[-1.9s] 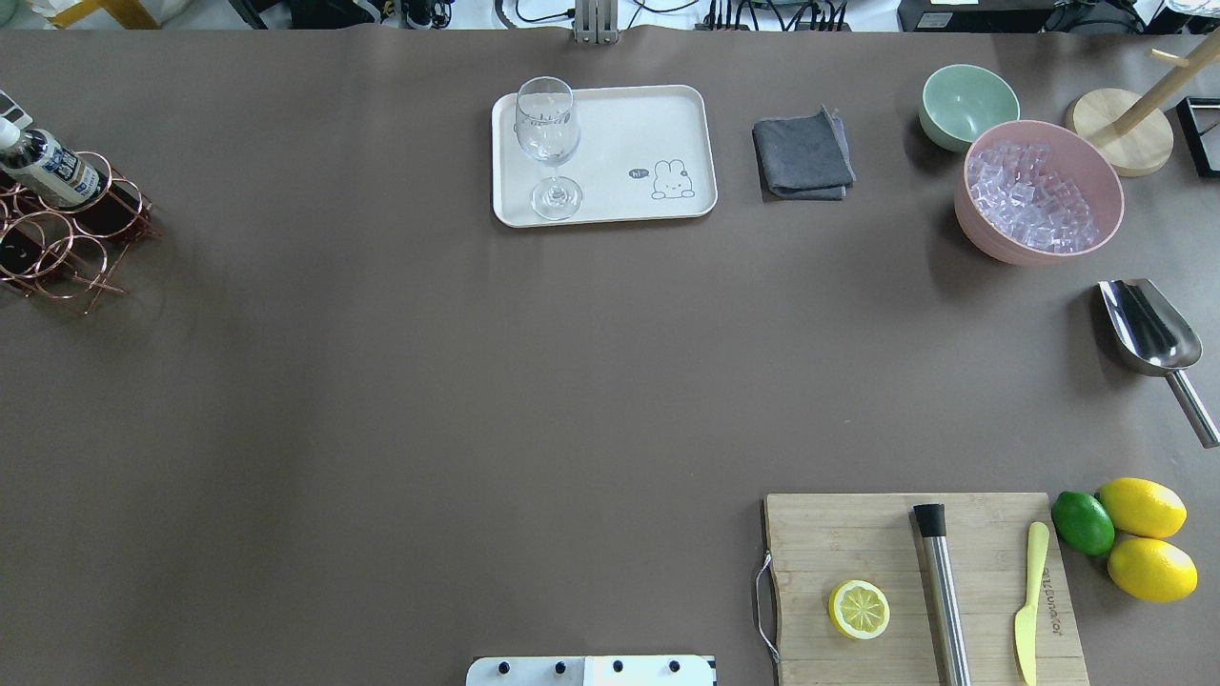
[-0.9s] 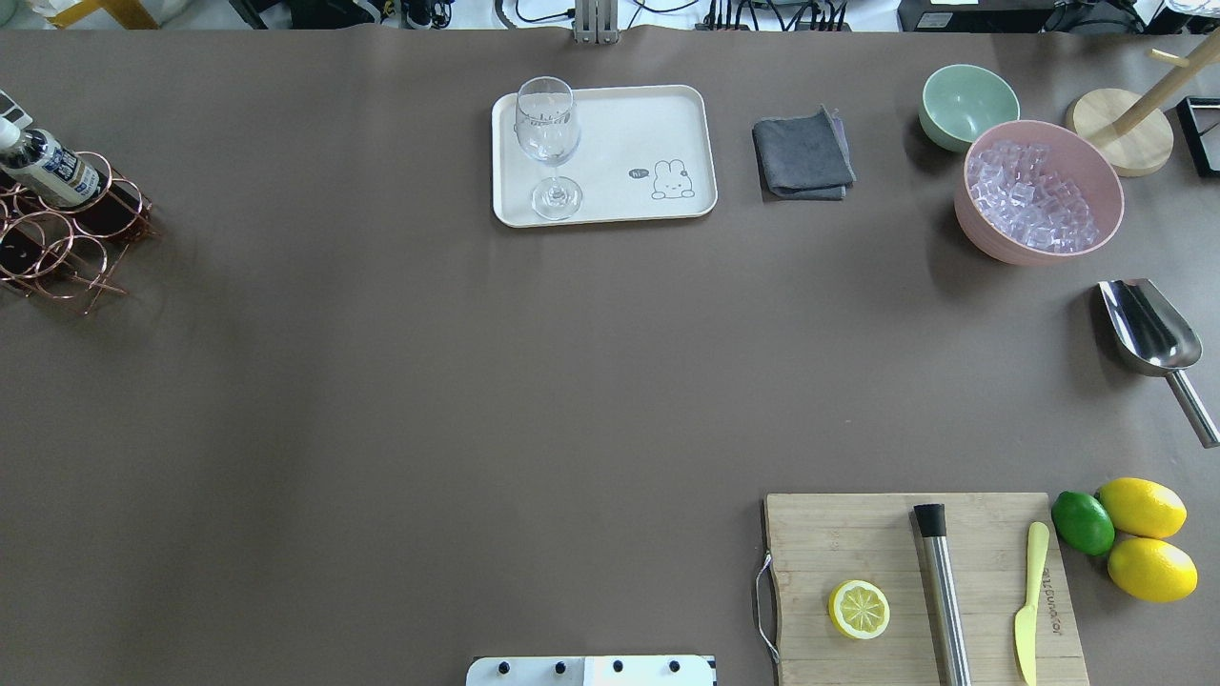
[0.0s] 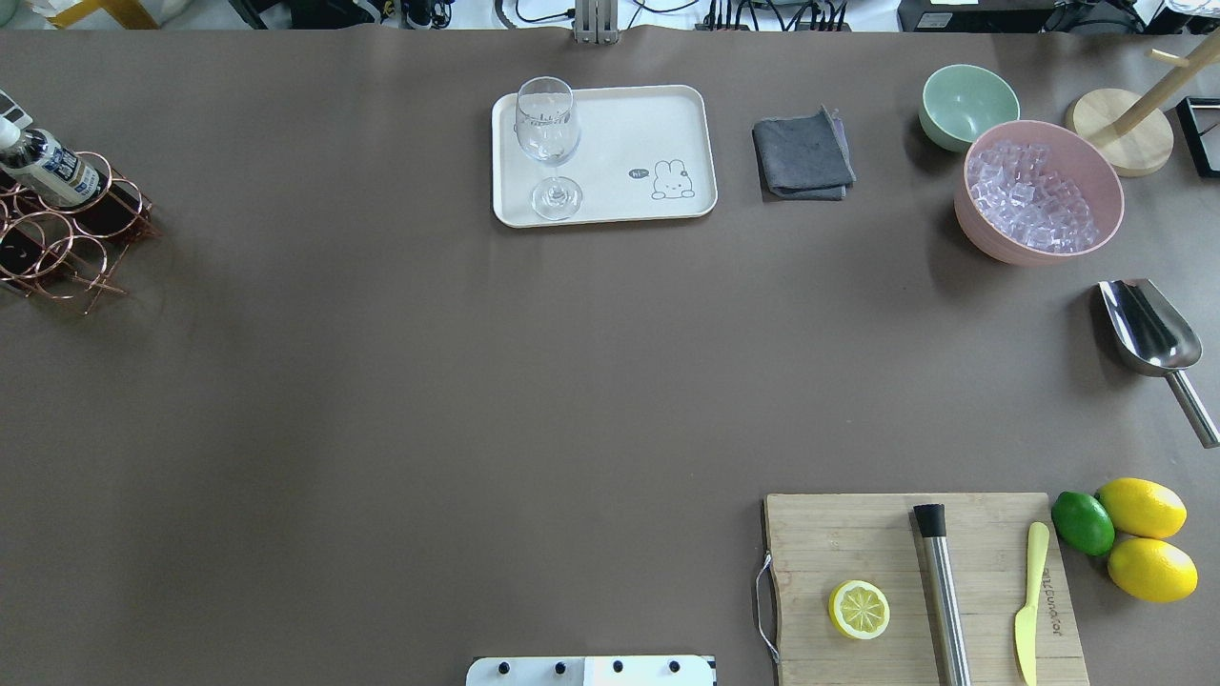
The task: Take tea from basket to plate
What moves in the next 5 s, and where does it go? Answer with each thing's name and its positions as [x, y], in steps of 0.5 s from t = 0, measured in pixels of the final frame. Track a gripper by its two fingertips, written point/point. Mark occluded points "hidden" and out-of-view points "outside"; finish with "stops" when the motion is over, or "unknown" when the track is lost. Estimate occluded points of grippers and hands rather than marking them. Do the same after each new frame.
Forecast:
robot's right gripper: outside outside outside outside outside [1131, 190]/[1196, 163] [1037, 175]/[1100, 143] [982, 175]/[1043, 140] [932, 177]/[990, 139] [907, 189]/[962, 150] [887, 207]/[937, 168]

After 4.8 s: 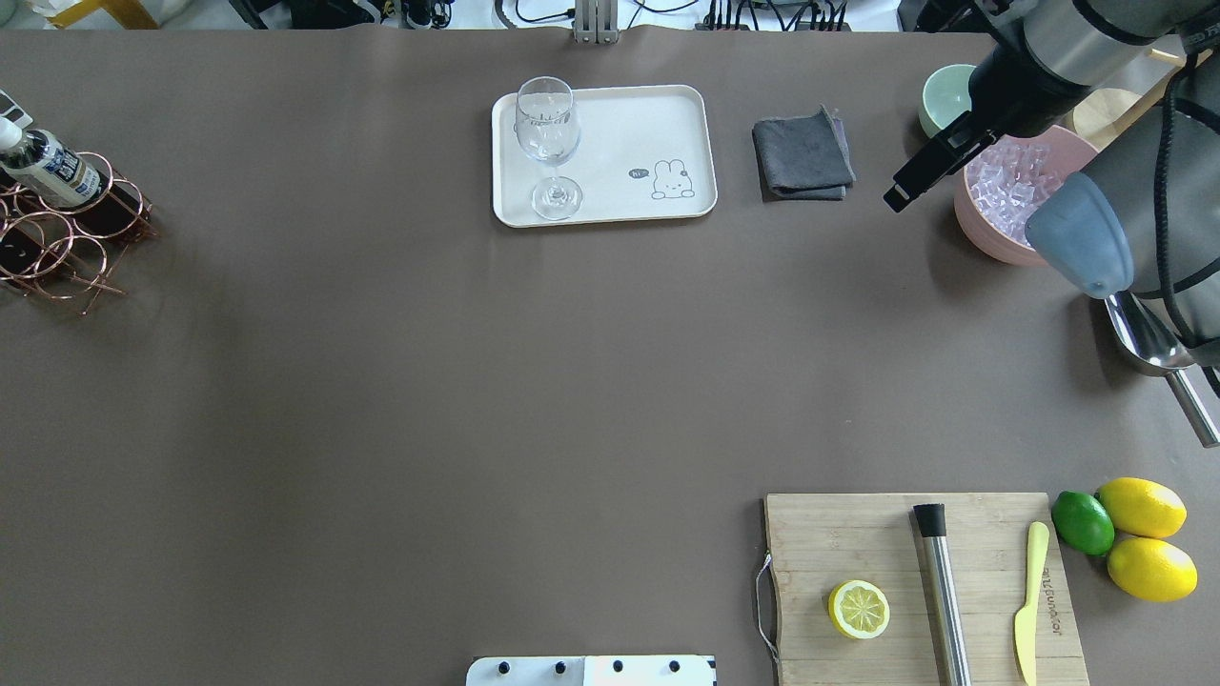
copper wire basket: [53, 229] [69, 228] [85, 227] [139, 224] [220, 234] [298, 279] [373, 281] [447, 283] [494, 285] [546, 287] [533, 319]
tea bottle with white cap: [67, 179] [97, 176] [127, 173] [203, 171] [306, 186] [387, 234] [456, 229] [524, 224] [568, 225] [621, 228] [609, 266]
tea bottle with white cap: [11, 248] [22, 240] [33, 232] [98, 231] [197, 249] [284, 299] [361, 300] [438, 301] [485, 302] [539, 308] [530, 337]
tea bottle with white cap: hidden hidden [27, 160] [73, 153] [151, 158] [222, 213] [292, 219] [362, 225] [411, 229] [468, 232] [451, 265]
robot's left gripper: outside outside outside outside [79, 107]/[89, 85] [194, 157]/[202, 134] [272, 145]/[275, 123] [376, 168]/[378, 146] [431, 147]/[432, 125] [500, 194]/[501, 172] [521, 228]/[521, 207]
robot's right gripper: [891, 202]/[943, 164] [899, 222]/[948, 184] [912, 234]/[961, 196] [915, 237]/[963, 199] [918, 240]/[967, 203] [920, 242]/[969, 205] [922, 244]/[971, 206] [924, 245]/[972, 208] stops

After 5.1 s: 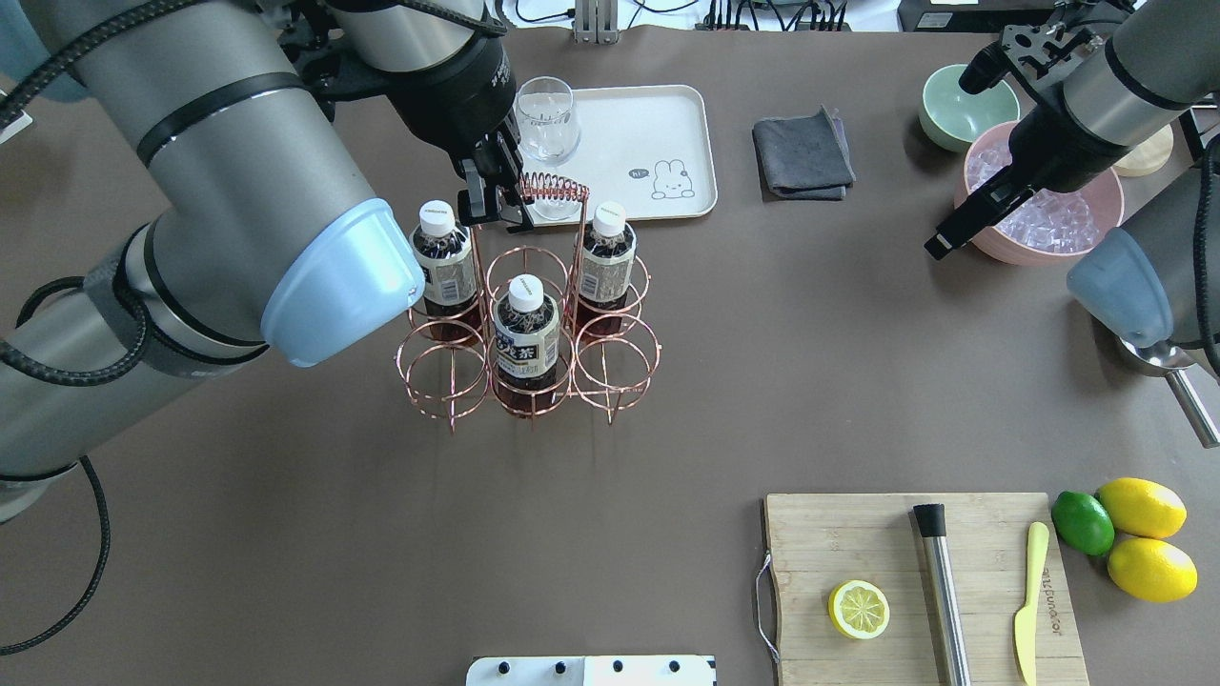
copper wire basket: [528, 326] [521, 346] [519, 363] [541, 356] [539, 346] [533, 343] [538, 343] [537, 343] [535, 348] stops
tea bottle with white cap: [604, 274] [603, 298] [604, 316] [610, 298] stops
tea bottle with white cap: [526, 343] [518, 364] [515, 383] [539, 377] [535, 368] [527, 368] [533, 364] [532, 364] [529, 368] stops
tea bottle with white cap: [446, 272] [446, 287] [447, 301] [455, 310] [457, 296] [456, 287] [456, 291] stops
robot's left gripper: [523, 233]/[524, 212] [519, 251]/[519, 231] [520, 269]/[520, 249] [517, 268]/[518, 247] [525, 270]/[525, 250] [531, 269]/[531, 251] [533, 272]/[533, 254] [531, 275]/[531, 256] [526, 276]/[527, 257] stops
robot's right gripper: [930, 251]/[979, 214] [932, 252]/[980, 215] [934, 254]/[983, 218] [936, 256]/[985, 219] [937, 255]/[986, 218] [937, 247]/[987, 207] [917, 216]/[971, 174] [859, 166]/[914, 122] [709, 198]/[766, 153] [598, 223]/[657, 177] [592, 260]/[646, 212]

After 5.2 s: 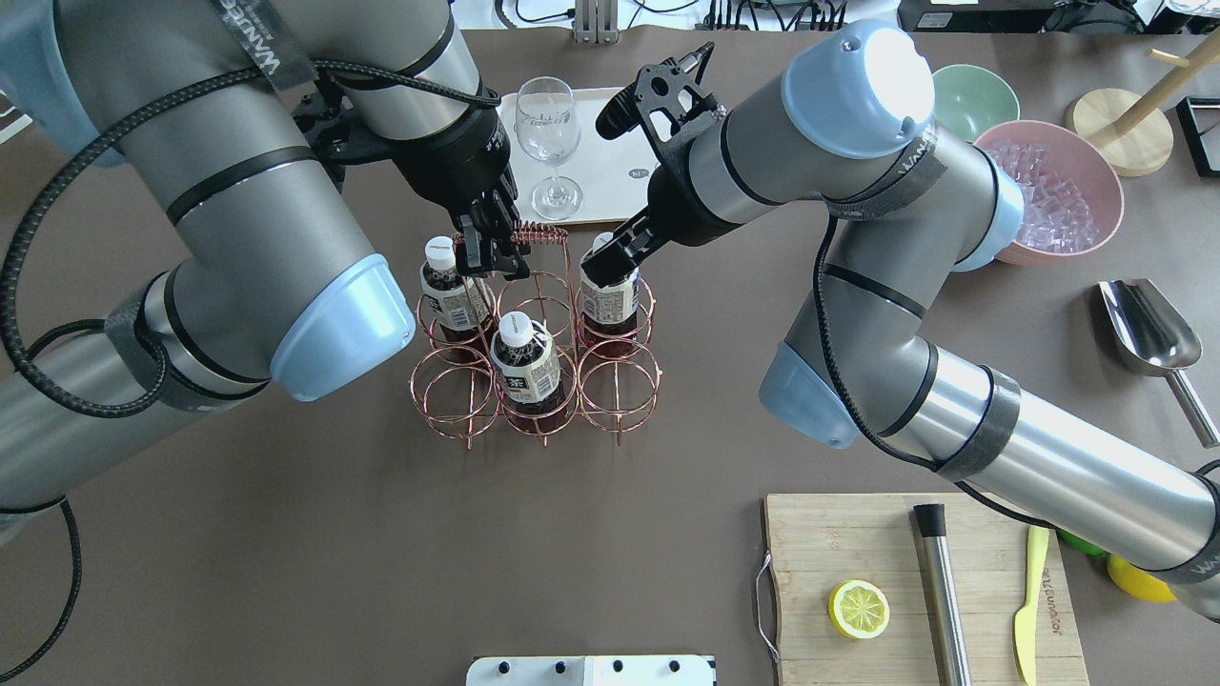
tea bottle with white cap: [608, 295] [606, 297] [606, 299] [606, 299] [608, 299] [606, 300] [605, 301] [605, 297] [620, 278] [645, 237] [663, 186]
robot's right gripper: [589, 271]/[643, 223] [594, 276]/[640, 234] [598, 268]/[628, 240] [596, 268]/[624, 242] [593, 270]/[618, 247] [596, 270]/[616, 251] [591, 271]/[611, 250] [590, 270]/[609, 248] [612, 239]/[631, 217] [649, 174]/[669, 153] [703, 72]/[724, 52]

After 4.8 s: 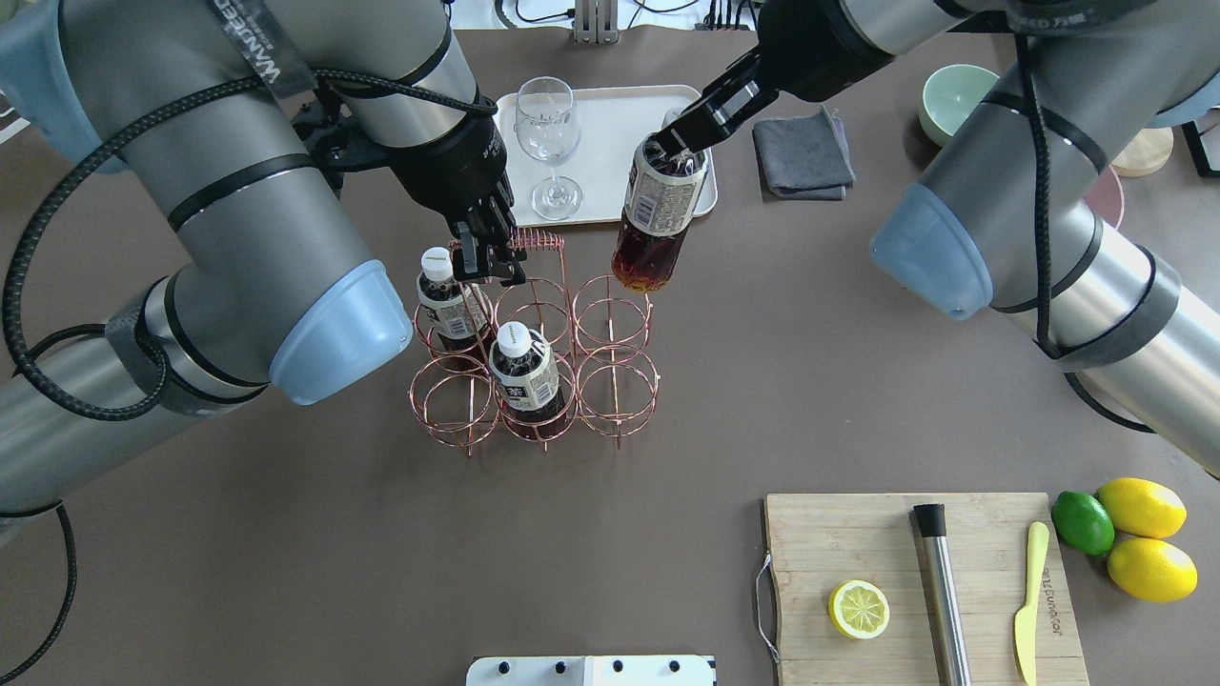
copper wire basket: [534, 356] [515, 325] [497, 294] [452, 271] [352, 265] [237, 259] [133, 269] [98, 289] [79, 271] [63, 242] [70, 221]
tea bottle with white cap: [658, 208] [673, 143] [689, 78] [691, 41] [662, 64] [644, 80] [644, 87] [644, 89] [644, 93] stops
tea bottle with white cap: [528, 381] [509, 351] [490, 321] [442, 298] [332, 289] [209, 280] [91, 278] [46, 296] [29, 289] [17, 273] [25, 247]
tea bottle with white cap: [452, 307] [428, 279] [405, 251] [359, 227] [263, 210] [160, 195] [75, 197] [35, 217] [19, 215] [9, 203] [14, 185]
robot's left gripper: [516, 287]/[517, 268] [509, 279]/[510, 260] [459, 229]/[459, 211] [368, 187]/[370, 168] [254, 178]/[259, 159] [84, 157]/[95, 139] outside outside outside outside outside
robot's right gripper: [682, 113]/[702, 93] [726, 4]/outside outside outside [647, 16]/[669, 4] [635, 28]/[658, 17] [636, 37]/[658, 26] [638, 40]/[660, 29] [638, 48]/[661, 37] [637, 51]/[666, 36] [625, 55]/[685, 24]

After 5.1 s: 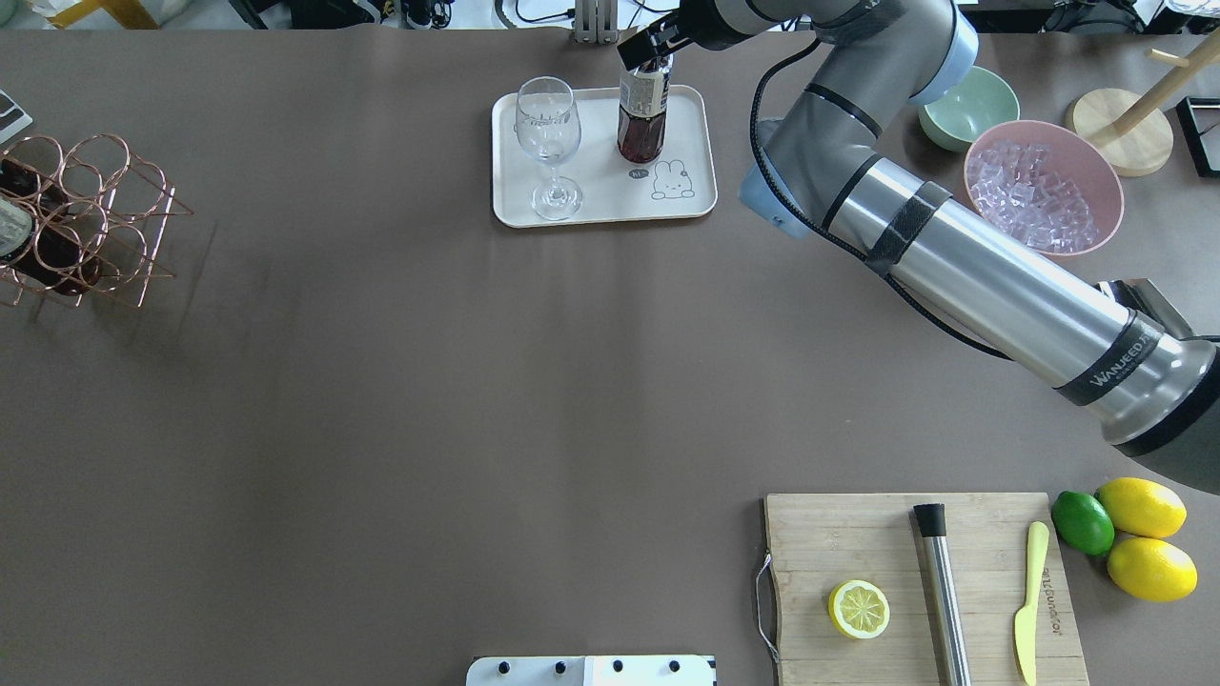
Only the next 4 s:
copper wire basket: [72, 217] [80, 185] [87, 183] stops
tea bottle with white cap: [27, 242] [34, 201] [39, 196] stops
tea bottle with white cap: [15, 181] [19, 144] stops
robot's right gripper: [626, 56]/[686, 24] [707, 57]/[767, 24] [830, 55]/[893, 25] [1052, 133]/[1124, 115] outside outside stops

